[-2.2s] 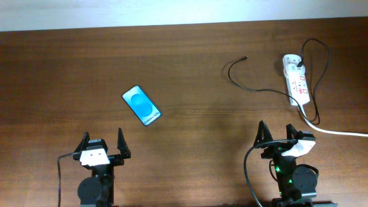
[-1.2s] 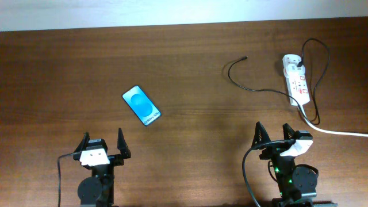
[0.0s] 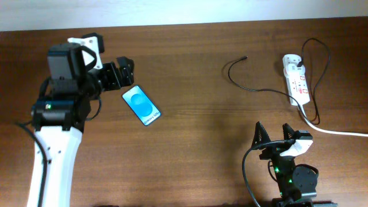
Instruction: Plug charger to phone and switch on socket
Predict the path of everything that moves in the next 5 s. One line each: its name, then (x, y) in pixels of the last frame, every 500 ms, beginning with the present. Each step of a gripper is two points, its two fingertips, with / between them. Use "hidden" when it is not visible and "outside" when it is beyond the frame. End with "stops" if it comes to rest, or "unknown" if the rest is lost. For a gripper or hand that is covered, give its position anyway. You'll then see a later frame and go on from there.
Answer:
blue-screen smartphone: (141, 106) (141, 106) (141, 106) (141, 106) (141, 107) (141, 107) (142, 107) (143, 107) (143, 107) (143, 108) (146, 113)
robot's left gripper: (101, 70)/(130, 64) (118, 88)/(143, 73) (131, 109)/(151, 94) (132, 112)/(152, 97) (125, 106)/(146, 91) (127, 114)/(147, 99) (132, 119)/(151, 103) (132, 114)/(149, 96) (133, 118)/(150, 100) (136, 118)/(149, 103) (139, 120)/(153, 107)

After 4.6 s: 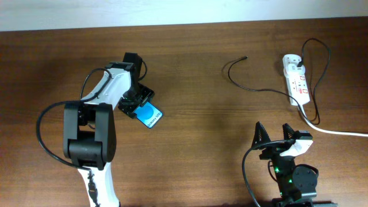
blue-screen smartphone: (143, 109) (147, 114) (164, 117) (175, 118) (176, 118) (177, 116) (180, 107) (182, 98) (186, 94) (190, 92) (194, 89)
robot's left gripper: (136, 117)/(148, 103) (140, 121)/(154, 108) (163, 123)/(176, 108) (171, 127)/(183, 108) (172, 126)/(183, 107) (173, 121)/(184, 103) (178, 109)/(186, 90) (180, 107)/(187, 88) (180, 108)/(188, 90) (179, 110)/(188, 88) (119, 75)/(138, 56)
robot's right gripper: (259, 123)/(285, 124) (259, 123)/(285, 124) (259, 123)/(285, 124) (259, 123)/(285, 124) (256, 124)/(281, 124) (236, 138)/(249, 135) (189, 117)/(215, 115) (174, 103)/(194, 102) (179, 102)/(184, 102) (182, 103)/(183, 103) (199, 89)/(200, 89)

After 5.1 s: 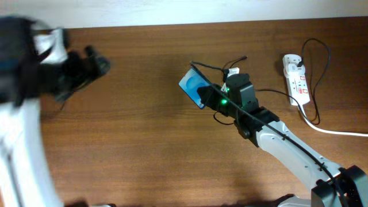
blue-screen smartphone: (196, 89) (185, 95) (186, 91) (182, 99) (179, 104) (177, 103) (176, 99) (174, 95) (171, 90) (159, 84) (148, 78)
black charger cable: (286, 94) (286, 94) (286, 94) (286, 94) (286, 94) (286, 94) (286, 94) (286, 94) (285, 95) (284, 104) (282, 112)
robot's left gripper: (82, 85)/(108, 66) (92, 122)/(108, 108) (177, 116)/(175, 98) (182, 113)/(177, 92) (175, 101)/(172, 91) (179, 101)/(177, 97) (179, 113)/(179, 112) (175, 84)/(175, 83) (172, 89)/(172, 88) (160, 83)/(160, 82) (156, 77)/(156, 77)
robot's right gripper: (199, 90)/(200, 90) (195, 95)/(195, 95) (188, 93)/(188, 93) (196, 84)/(196, 84) (182, 105)/(182, 106) (182, 104)/(182, 104) (193, 99)/(210, 115) (238, 59)/(259, 73) (236, 57)/(241, 61) (233, 90)/(234, 90) (215, 126)/(215, 126)

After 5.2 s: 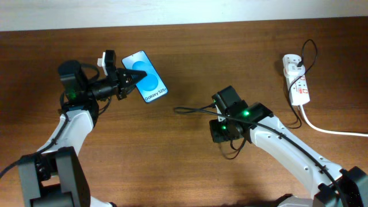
blue-screen smartphone: (144, 76) (138, 76) (112, 76) (112, 76) (128, 79) (157, 84) (180, 87) stops
black charger cable: (282, 115) (274, 122) (272, 123) (271, 123) (275, 120) (274, 119) (267, 120) stops
robot's left gripper: (145, 74)/(145, 74) (136, 73)/(136, 73) (112, 75)/(111, 75) (112, 75)/(111, 75) (115, 83)/(115, 83) (172, 80)/(172, 80) (181, 85)/(181, 84) stops
robot's right gripper: (214, 132)/(221, 131) (199, 137)/(212, 130) (199, 152)/(208, 145) (198, 154)/(205, 147) (199, 141)/(199, 141) (201, 142)/(201, 142) (188, 131)/(189, 131) stops

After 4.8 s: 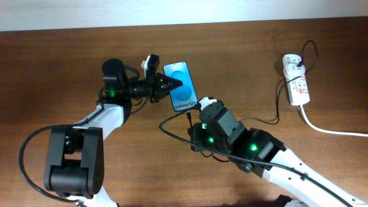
robot's right gripper: (189, 132)/(190, 131) (189, 133)/(189, 133) (190, 133)/(190, 133) (190, 132)/(191, 132) (190, 131)/(190, 131) (190, 131)/(190, 131) (190, 131)/(190, 131) (190, 131)/(190, 131) (190, 131)/(190, 131) (188, 123)/(191, 122) (185, 115)/(185, 115)

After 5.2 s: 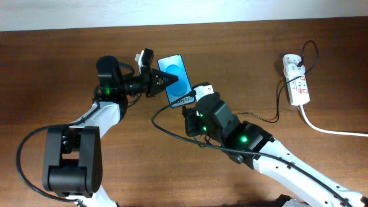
blue-screen smartphone: (177, 81) (179, 82) (180, 81) (178, 78) (206, 81) (210, 94) (183, 104) (182, 107) stops
robot's left gripper: (177, 79)/(177, 79) (183, 80)/(183, 80) (183, 80)/(183, 79) (177, 76)/(177, 76) (208, 75)/(208, 75) (211, 90)/(212, 90) (184, 103)/(185, 103) (177, 108)/(185, 105) (157, 106)/(179, 101) (104, 97)/(138, 95) (77, 156)/(113, 149)
robot's right gripper: (185, 111)/(186, 111) (193, 123)/(205, 120) (189, 122)/(192, 121) (182, 112)/(184, 111) (217, 139)/(246, 126) (254, 144)/(287, 135) (227, 117)/(258, 120) (235, 111)/(266, 118) (231, 109)/(259, 114) (309, 105)/(309, 105) (312, 74)/(312, 74)

